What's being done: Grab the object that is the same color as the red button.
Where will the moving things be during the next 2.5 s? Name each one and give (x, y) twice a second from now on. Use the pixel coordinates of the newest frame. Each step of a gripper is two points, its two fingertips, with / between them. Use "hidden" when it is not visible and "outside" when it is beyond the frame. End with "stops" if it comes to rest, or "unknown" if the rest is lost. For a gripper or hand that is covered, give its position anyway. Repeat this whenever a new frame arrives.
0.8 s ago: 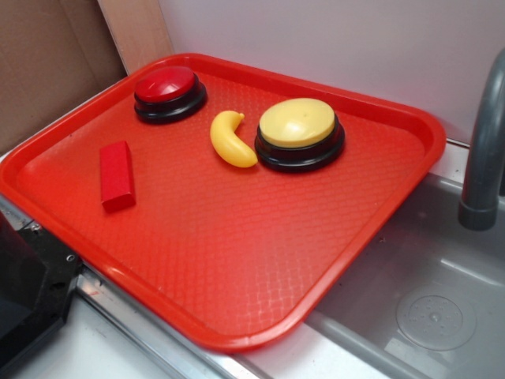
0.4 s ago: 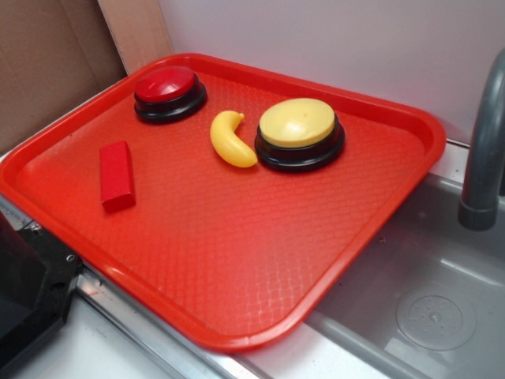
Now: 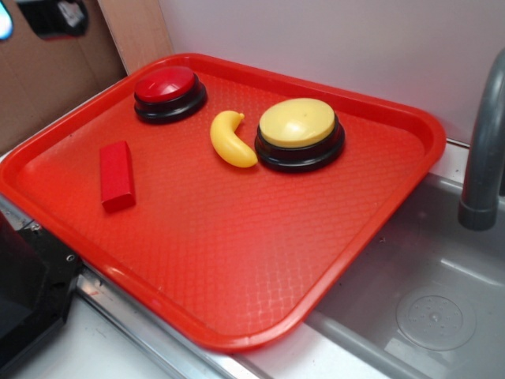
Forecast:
red rectangular block: (117, 177) (117, 177) (117, 177) (117, 151) (117, 107) (117, 73)
black robot gripper: (2, 39)/(47, 38) (46, 122)/(102, 112) (77, 168)/(129, 160) (92, 156)/(140, 152) (97, 106)/(140, 106) (101, 66)/(140, 69)

